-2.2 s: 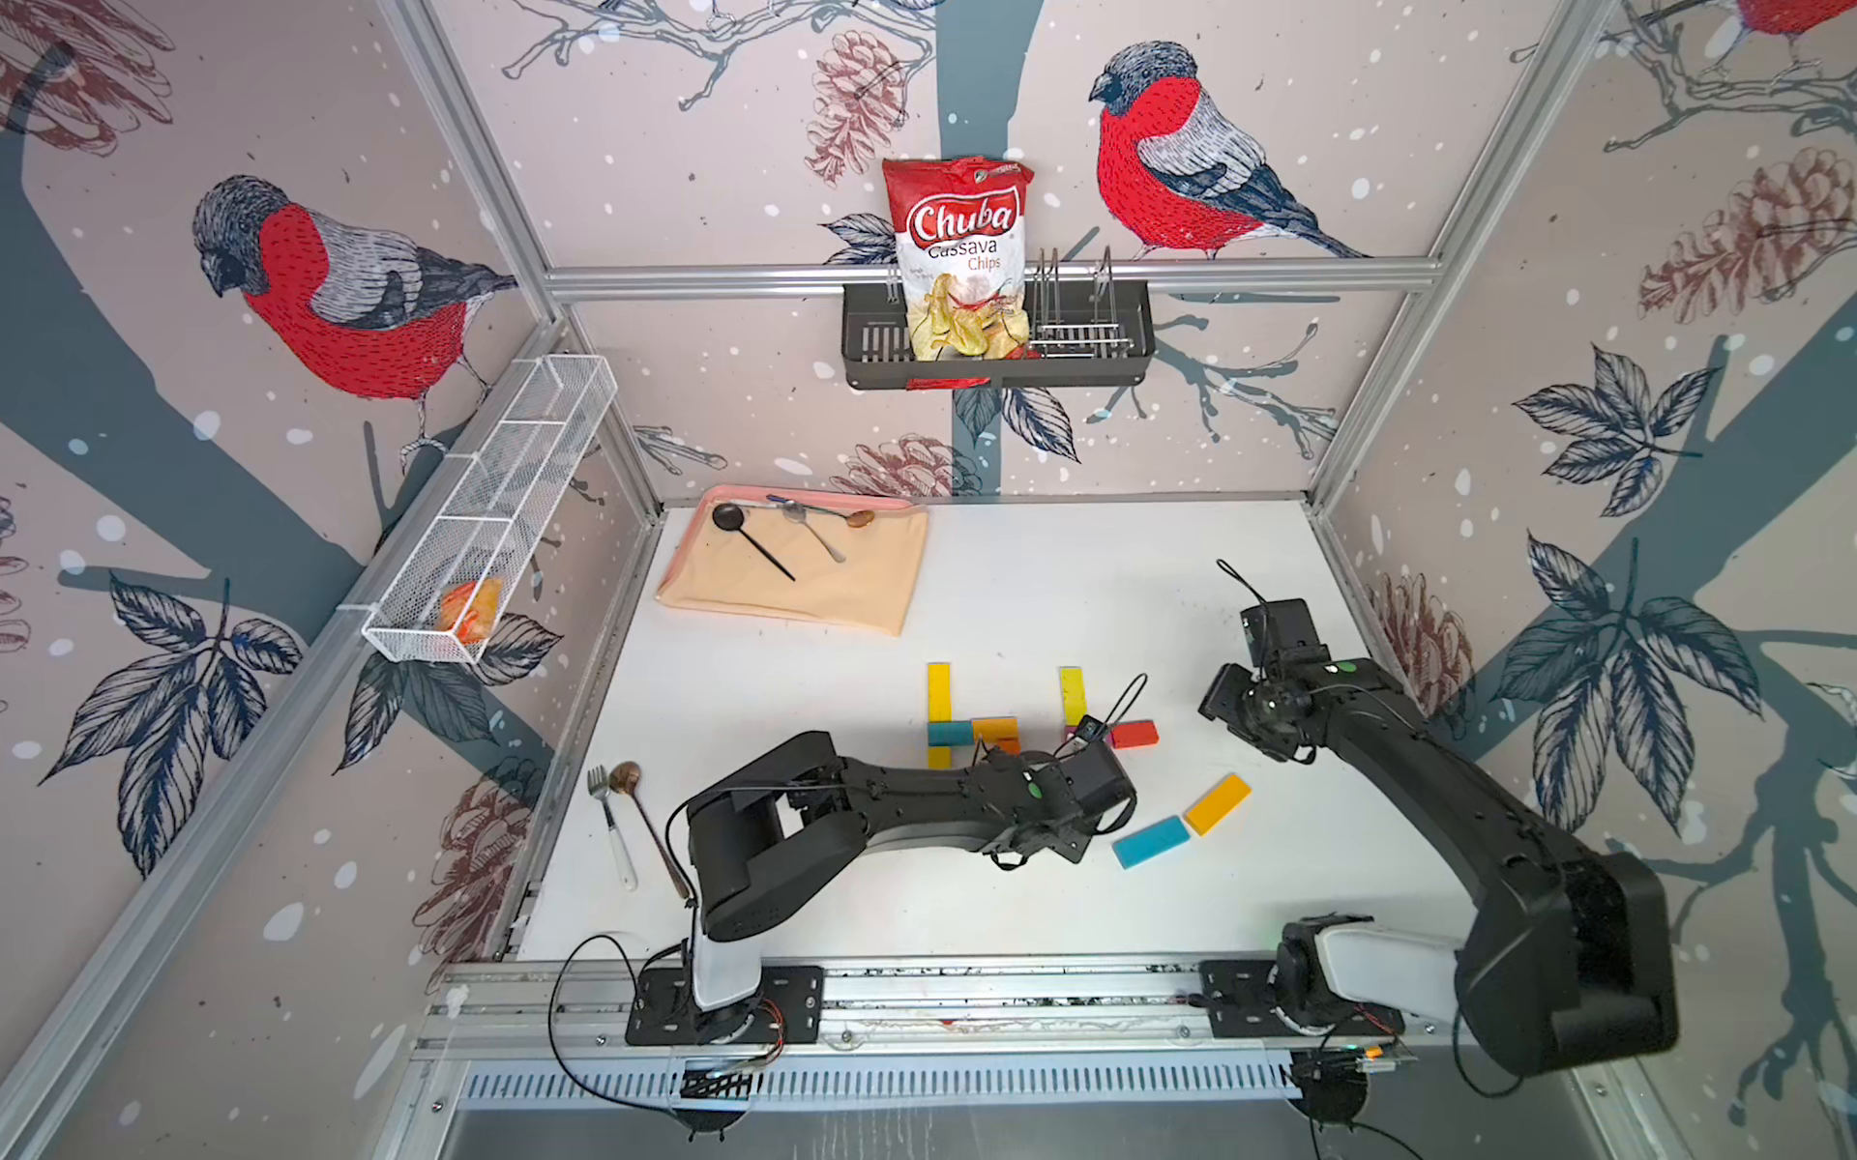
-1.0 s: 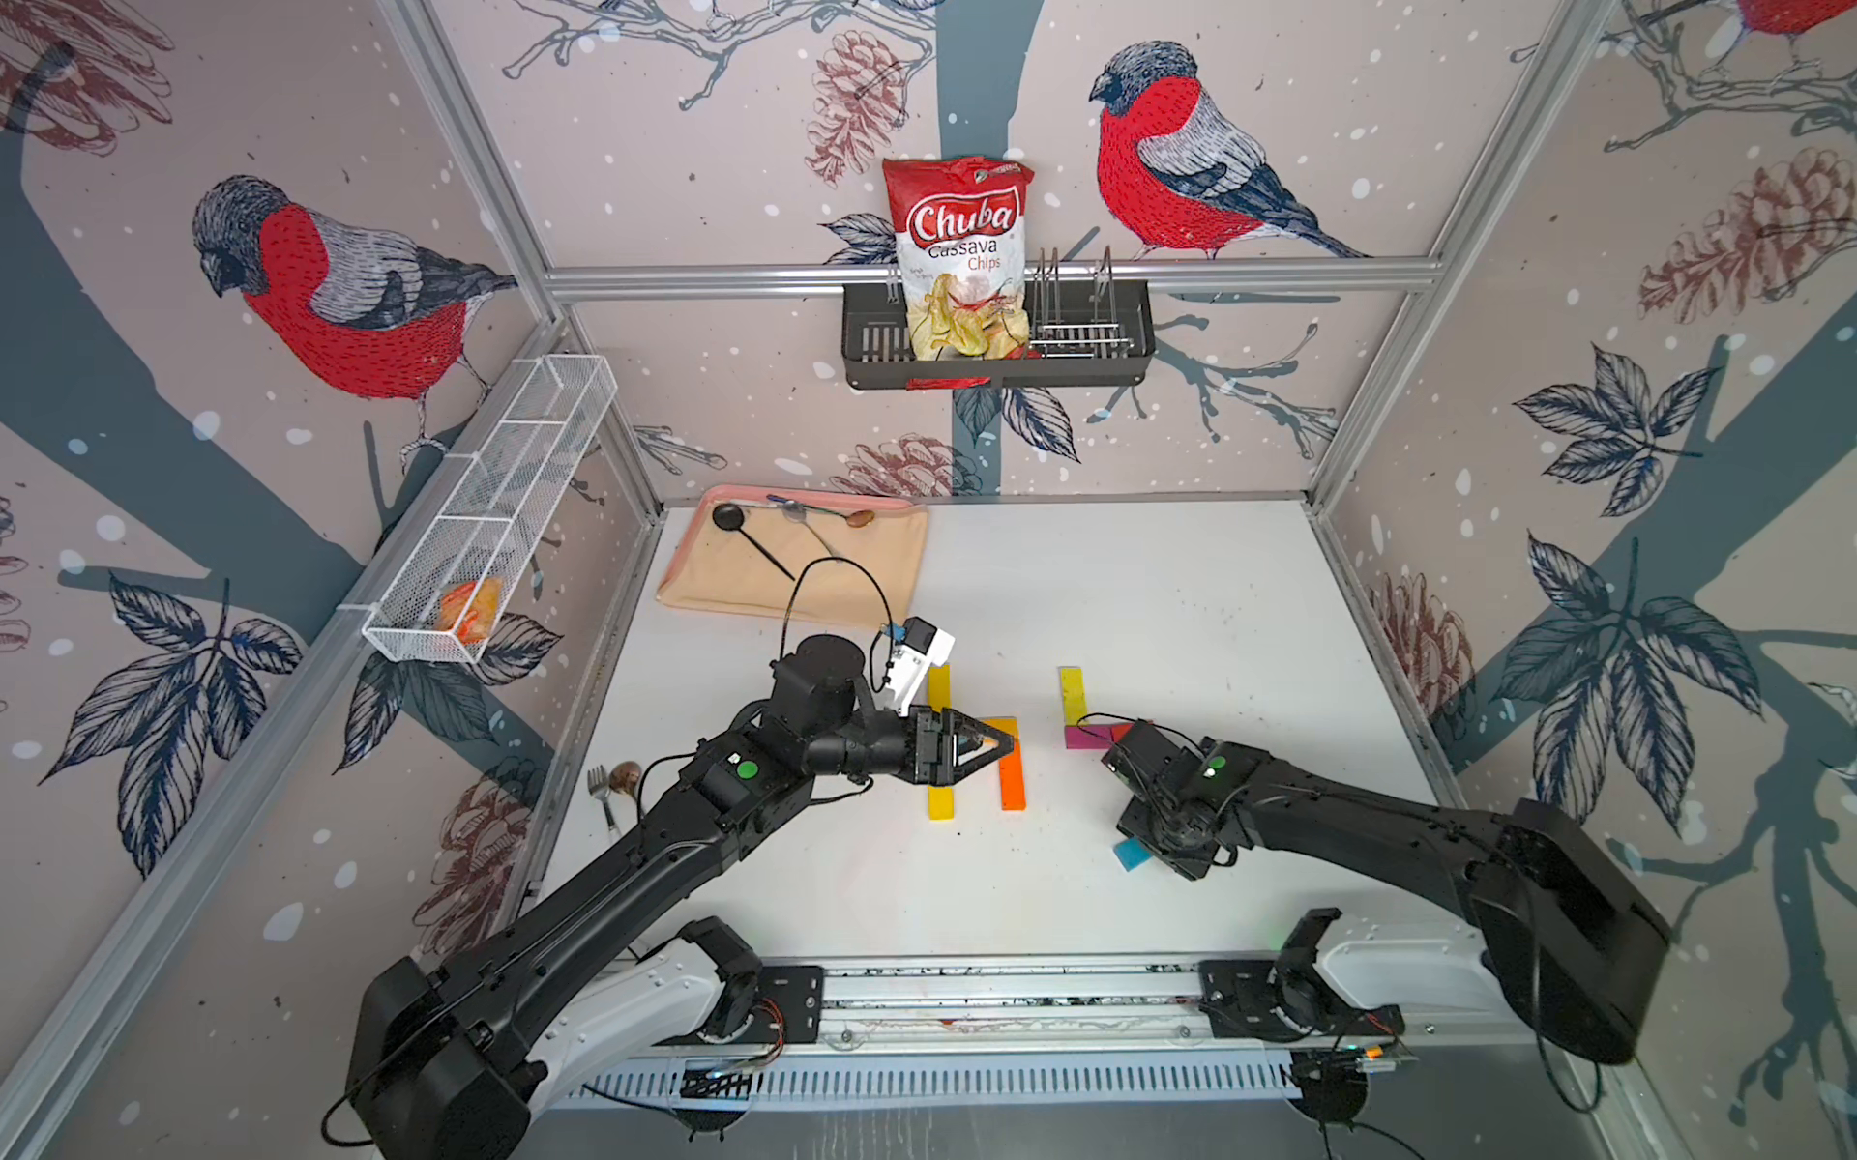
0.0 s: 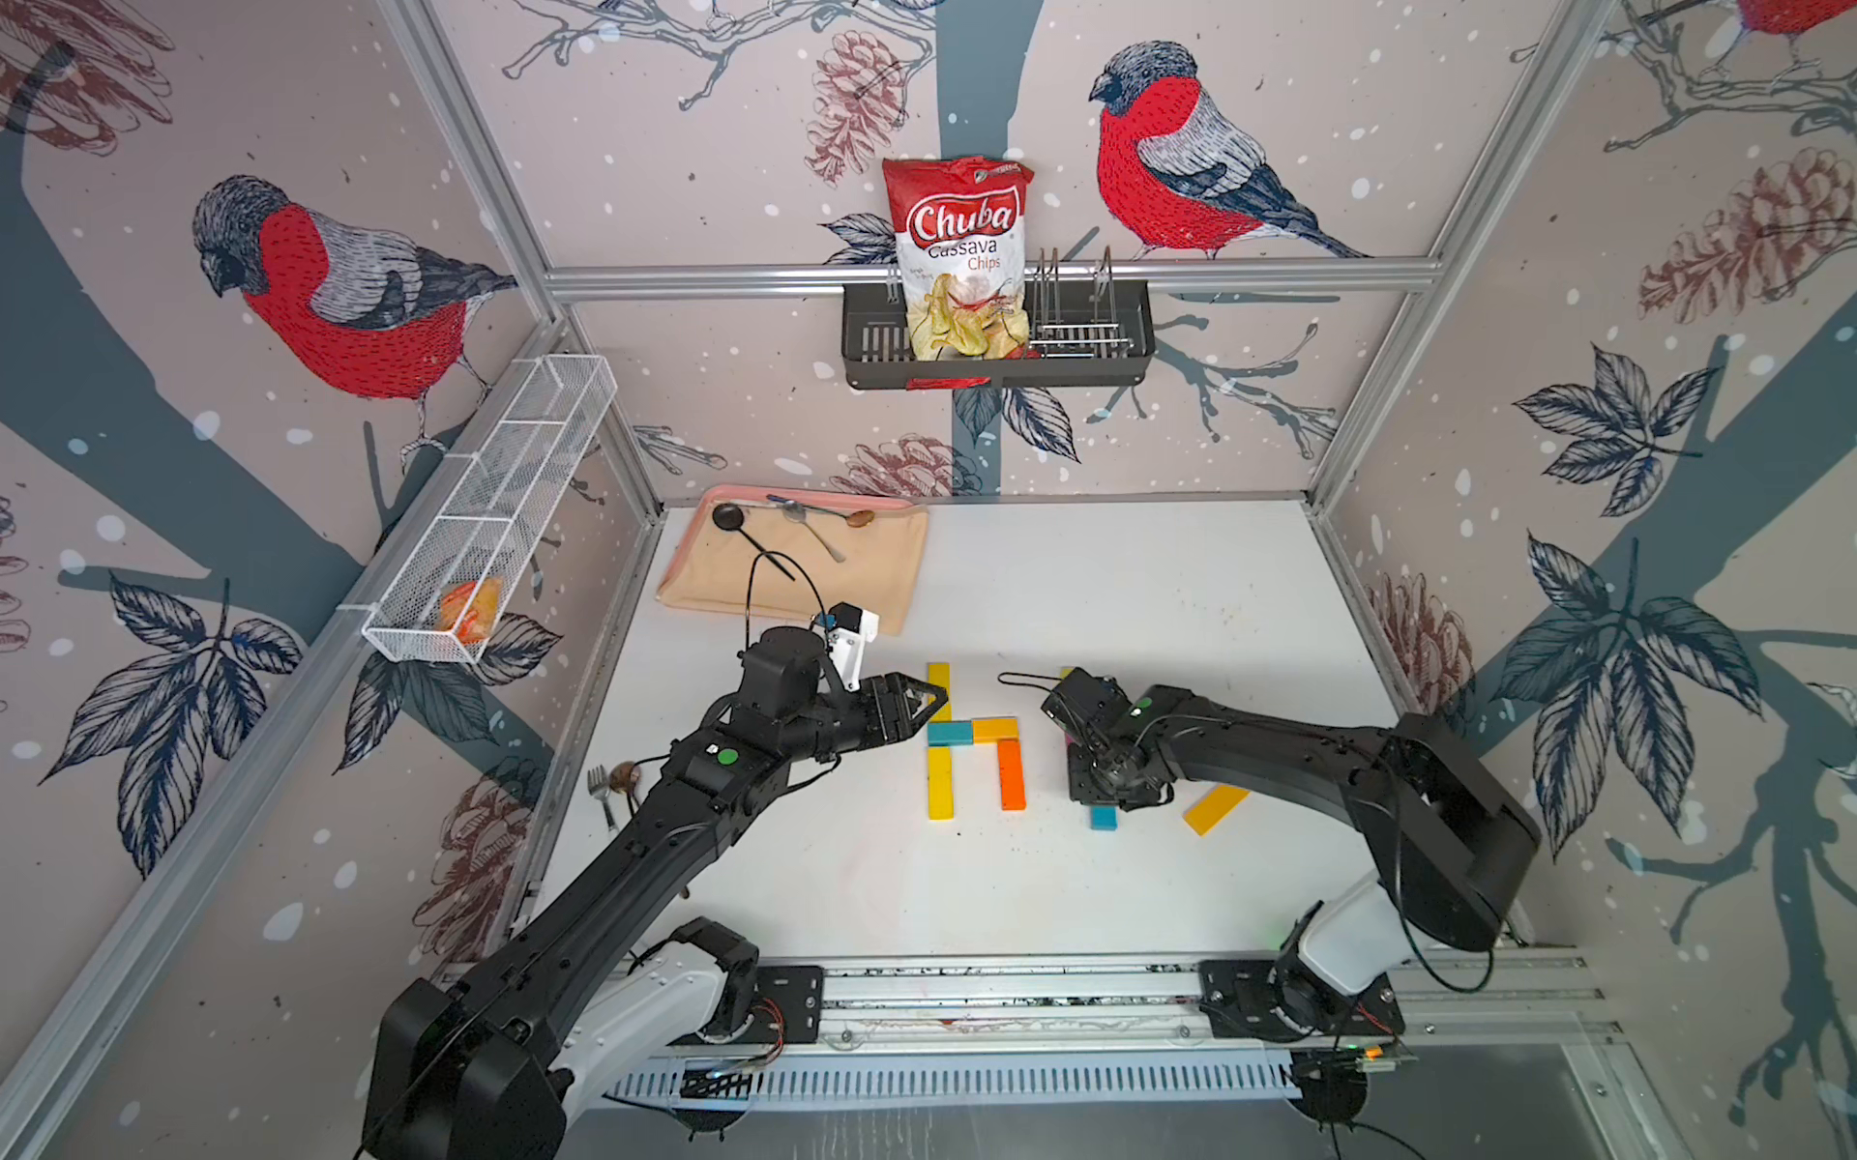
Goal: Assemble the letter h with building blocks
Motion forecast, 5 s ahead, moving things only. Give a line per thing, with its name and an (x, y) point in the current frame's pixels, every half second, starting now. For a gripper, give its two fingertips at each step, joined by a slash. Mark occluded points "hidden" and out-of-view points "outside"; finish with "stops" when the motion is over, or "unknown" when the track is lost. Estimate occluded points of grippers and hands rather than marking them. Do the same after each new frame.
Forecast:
robot's left gripper: (919, 703)/(945, 696) (930, 711)/(947, 700) (889, 690)/(918, 681) (837, 699)/(874, 692) (820, 697)/(860, 690) stops
robot's right gripper: (1088, 788)/(1108, 788) (1075, 750)/(1129, 753) (1130, 695)/(1188, 721) (1102, 706)/(1159, 730) (1093, 708)/(1150, 730) (1082, 731)/(1151, 743) (1068, 800)/(1094, 802) (1072, 791)/(1093, 792) (1063, 791)/(1108, 791) (1053, 726)/(1116, 726) (1058, 732)/(1114, 728)

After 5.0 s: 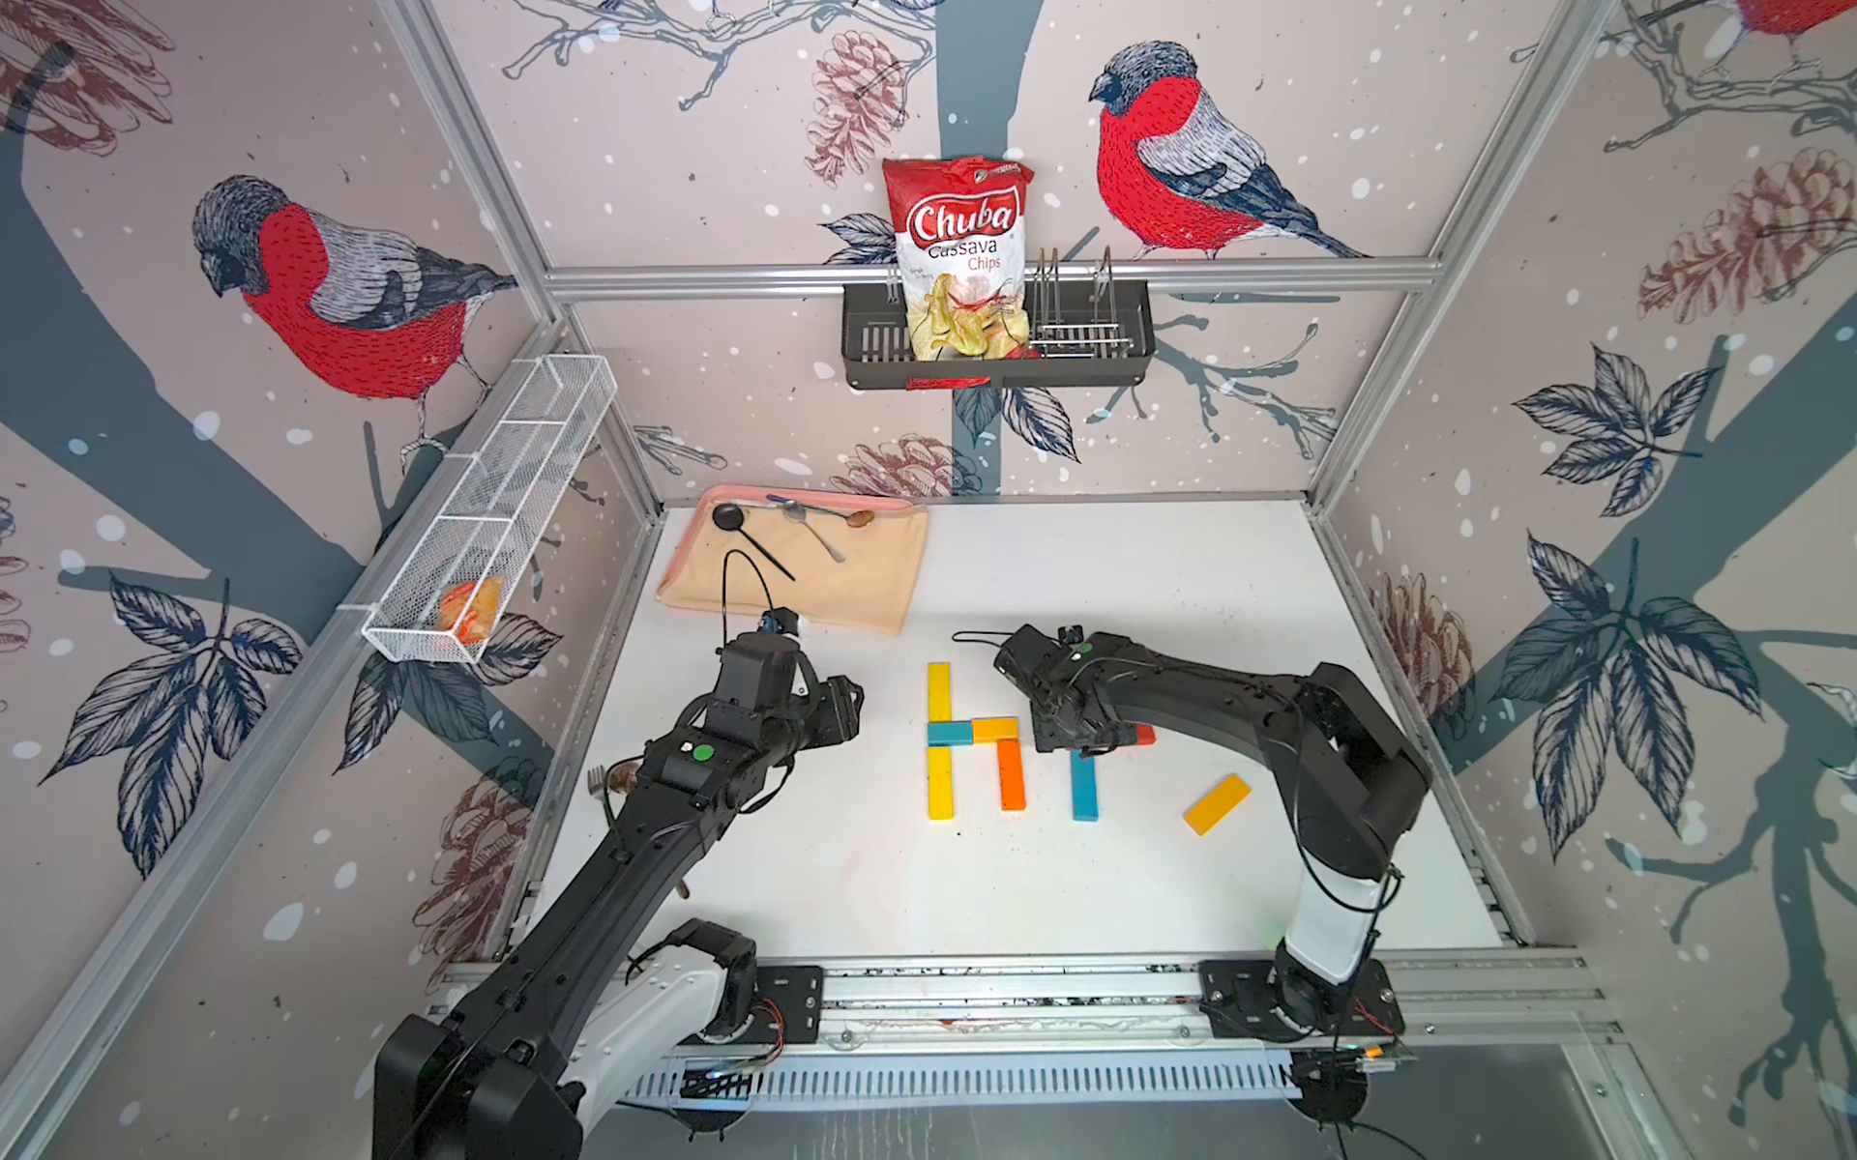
robot's right gripper: (1057, 732)/(1113, 727) (1067, 734)/(1120, 730) (1054, 744)/(1106, 743) (1073, 787)/(1101, 788) (1077, 781)/(1102, 781) (1067, 778)/(1107, 779) (1049, 712)/(1109, 716) (1056, 700)/(1091, 700) stops

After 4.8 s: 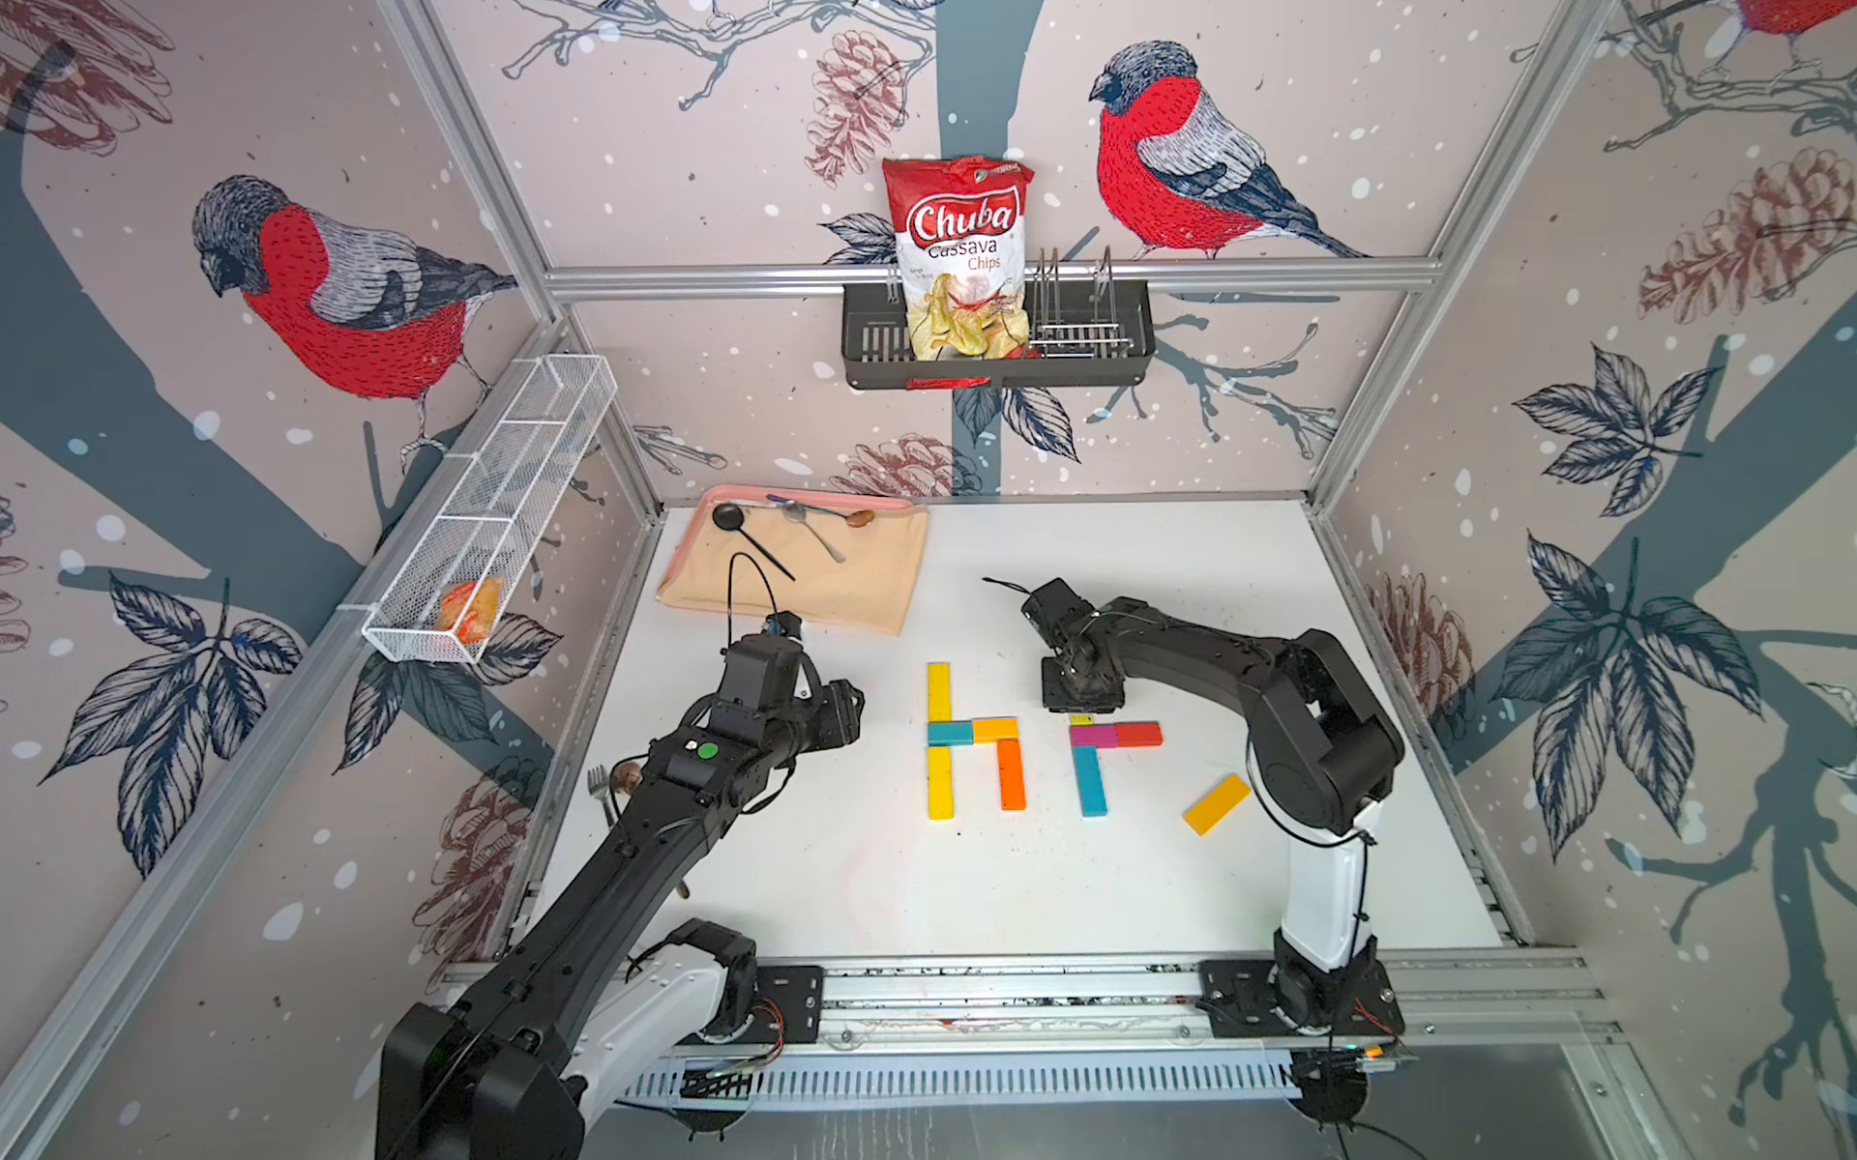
long yellow-orange block: (1216, 803) (1216, 803) (1216, 803) (1216, 803) (1216, 803) (1216, 803) (1194, 805) (1175, 808) (1168, 807) stops
robot's right gripper: (1059, 702)/(1086, 702) (1059, 703)/(1093, 703) (1060, 703)/(1095, 703) (1062, 707)/(1097, 707) (1070, 670)/(1121, 675) (1209, 768)/(1258, 801) (1201, 790)/(1222, 802) (1154, 798)/(1178, 800) (1138, 790)/(1185, 797) (1150, 814)/(1176, 820) (1148, 801)/(1170, 805)

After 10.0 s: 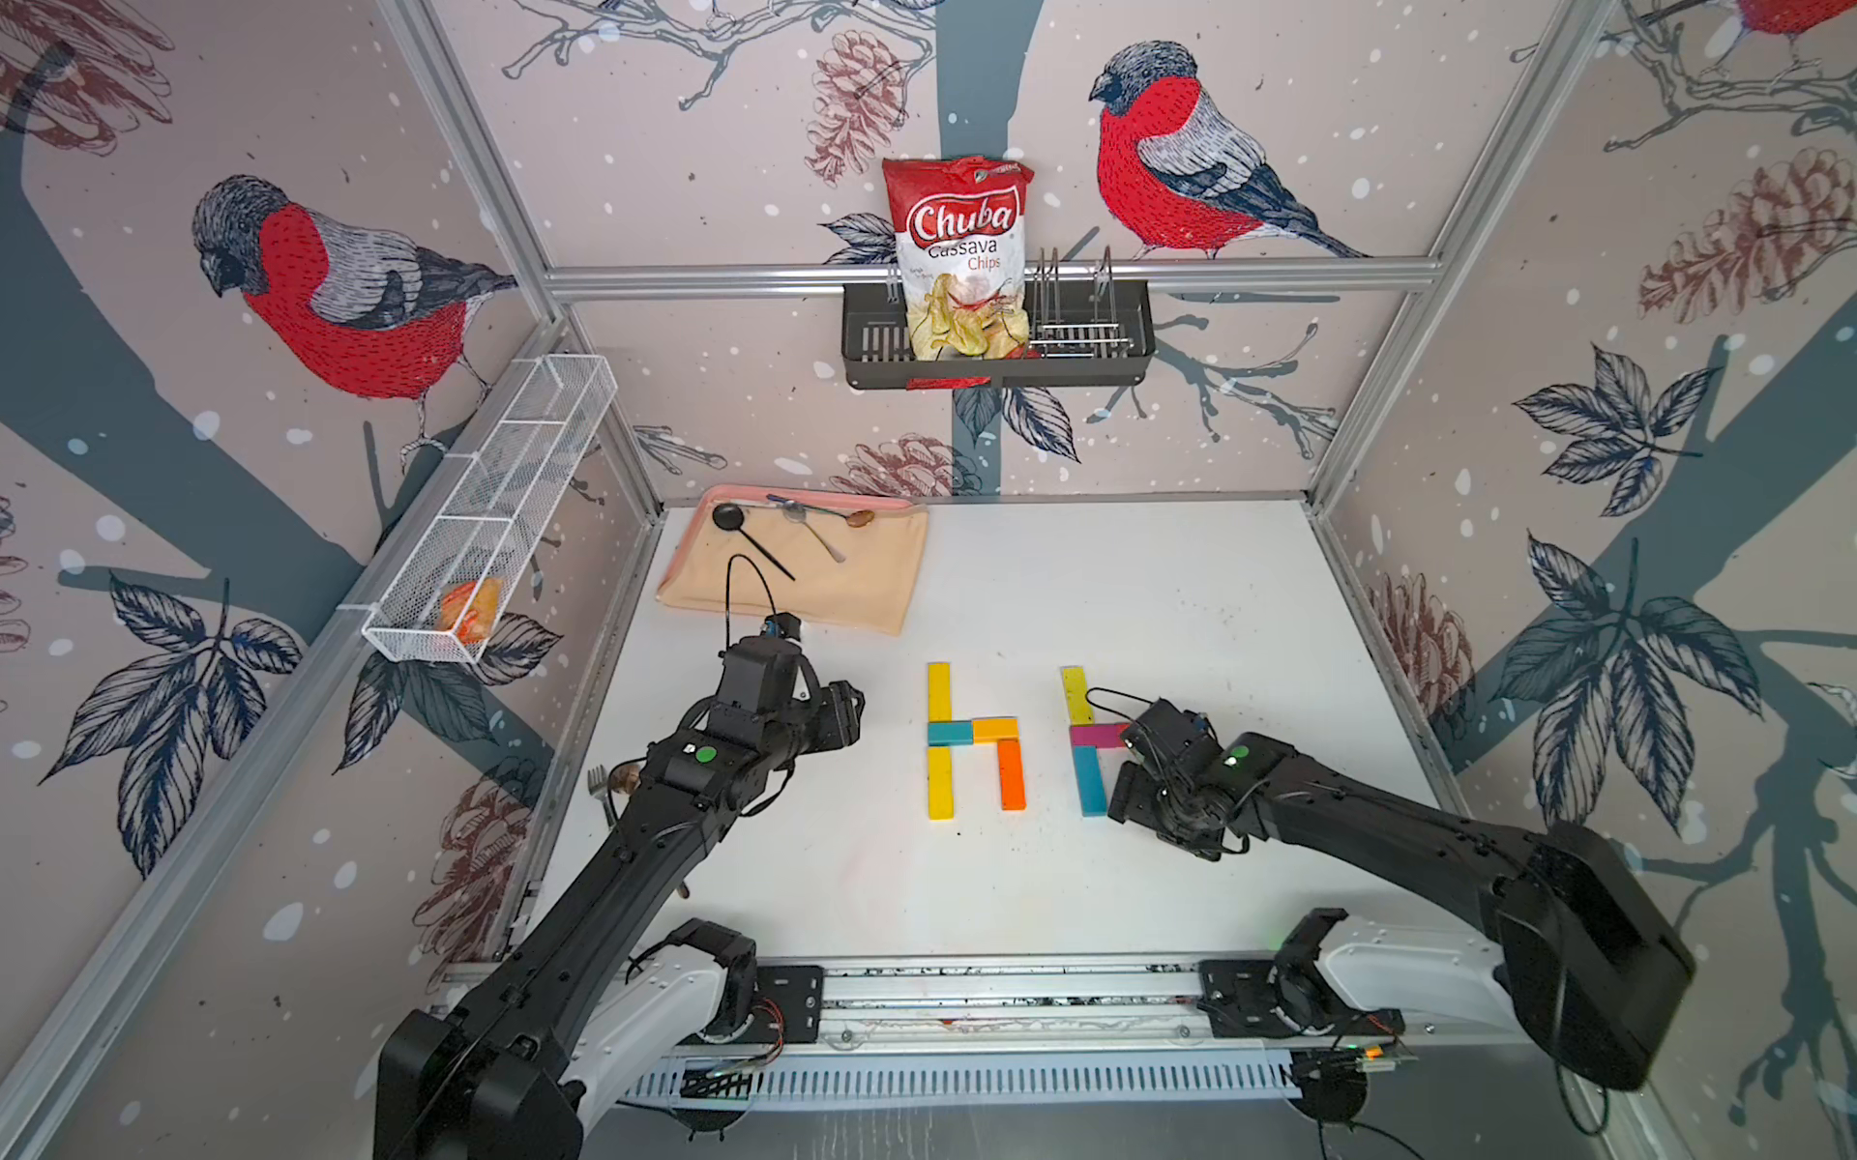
robot's right gripper: (1117, 806)/(1177, 832) (1117, 795)/(1176, 822) (1116, 784)/(1174, 811) (1133, 773)/(1192, 791) (1141, 778)/(1186, 790) (1142, 777)/(1182, 787) (1144, 778)/(1180, 787) (1136, 776)/(1187, 788) (1140, 698)/(1194, 713) (1137, 702)/(1187, 714) (1139, 715)/(1187, 725)

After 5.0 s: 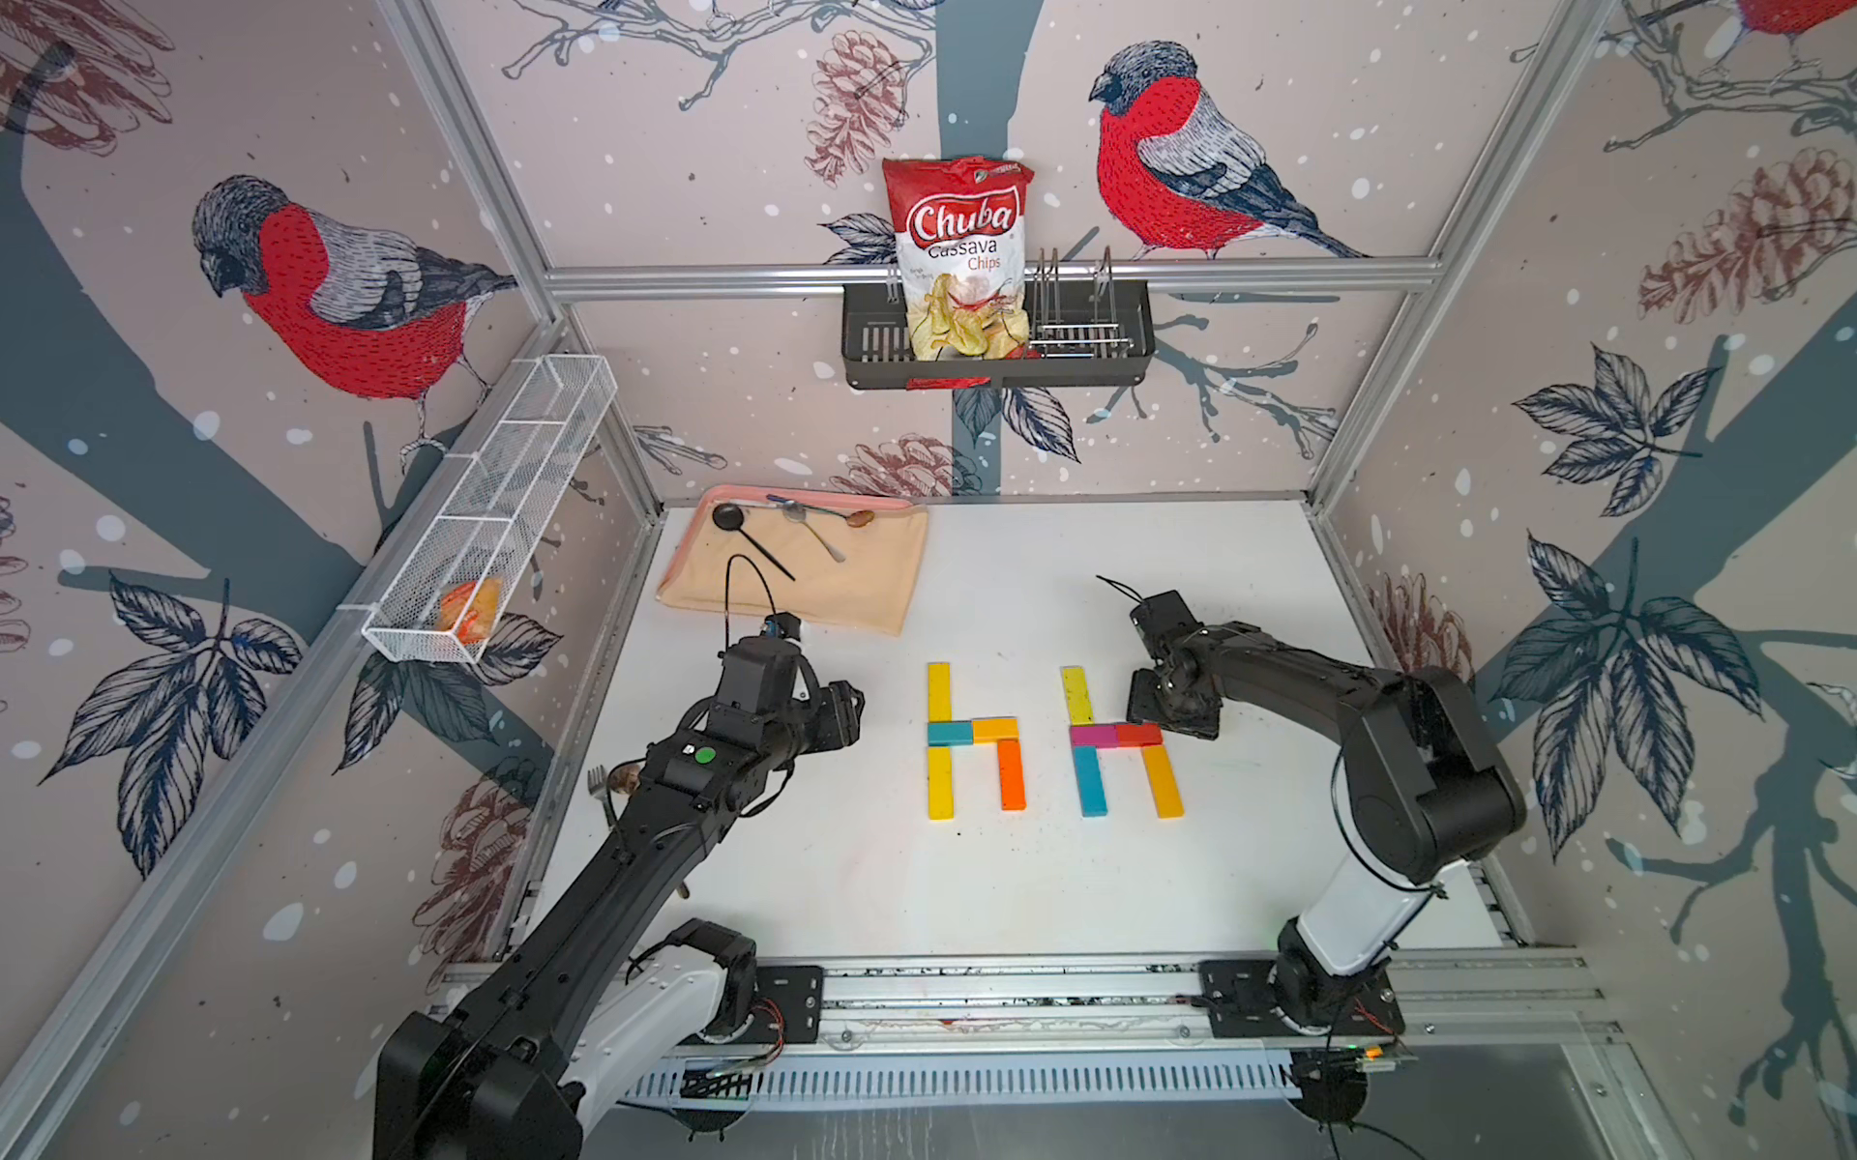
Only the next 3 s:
robot's left gripper: (820, 705)/(862, 699) (820, 706)/(862, 699) (819, 703)/(863, 696) (805, 653)/(857, 643) (699, 646)/(775, 621) (671, 686)/(742, 661) (691, 675)/(761, 657)
robot's right gripper: (1139, 715)/(1187, 725) (1137, 717)/(1184, 727) (1128, 658)/(1185, 672) (1171, 664)/(1236, 691) (1269, 666)/(1340, 705) (1312, 697)/(1382, 744) (1254, 645)/(1324, 669)

